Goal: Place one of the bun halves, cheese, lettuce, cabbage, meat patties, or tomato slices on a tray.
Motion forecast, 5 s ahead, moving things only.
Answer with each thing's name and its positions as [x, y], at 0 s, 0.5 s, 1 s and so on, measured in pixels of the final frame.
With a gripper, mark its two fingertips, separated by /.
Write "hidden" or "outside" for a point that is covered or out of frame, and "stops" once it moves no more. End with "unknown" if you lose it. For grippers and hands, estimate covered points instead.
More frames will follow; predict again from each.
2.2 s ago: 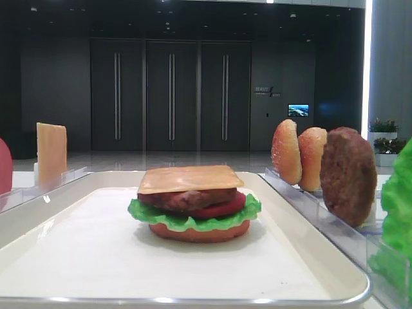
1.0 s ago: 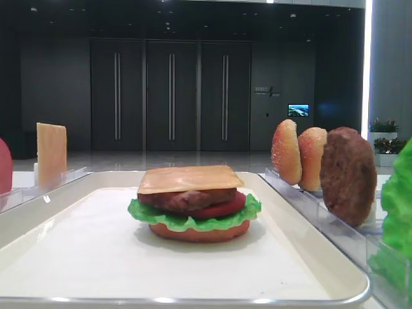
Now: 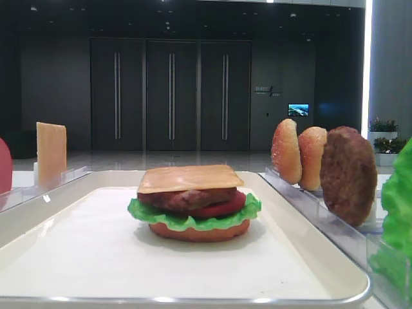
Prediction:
sesame top bun half: [286, 152] [286, 152] [286, 152] [286, 152] [286, 152] [287, 152] [287, 152] [288, 129] [292, 97] [282, 74] [225, 72]
robot's right gripper: outside outside [279, 48]/[302, 52] [271, 95]/[299, 96] [265, 116]/[292, 116] [269, 133]/[296, 132] [278, 143]/[290, 142] [280, 125]/[293, 124] [271, 77]/[283, 77] [284, 56]/[296, 57] [196, 50]/[212, 53]

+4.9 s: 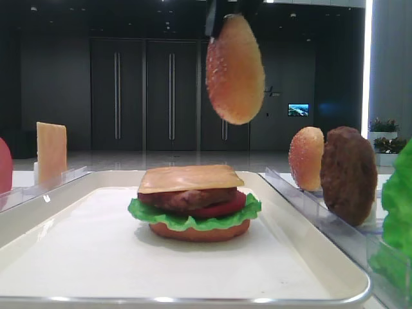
sesame top bun half: [235, 70] [172, 83] [207, 59] [184, 88] [181, 141] [186, 146] [195, 154] [202, 162] stops
robot's right gripper: [209, 41]/[224, 45] [160, 50]/[175, 60] [209, 28]/[217, 44] [188, 56]/[195, 71] [185, 111]/[193, 124] [185, 110]/[193, 124] [186, 119]/[214, 158] [193, 134]/[229, 176] [191, 118]/[231, 162] [192, 108]/[231, 149] [196, 87]/[234, 122]

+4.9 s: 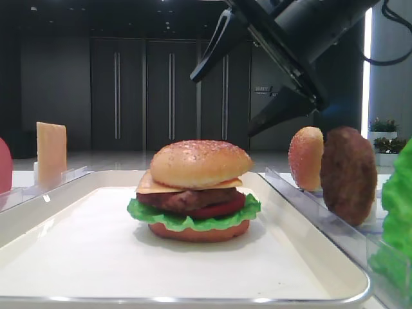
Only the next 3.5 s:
robot's right gripper: [195, 97]/[234, 134] [300, 98]/[337, 125] outside outside outside stops

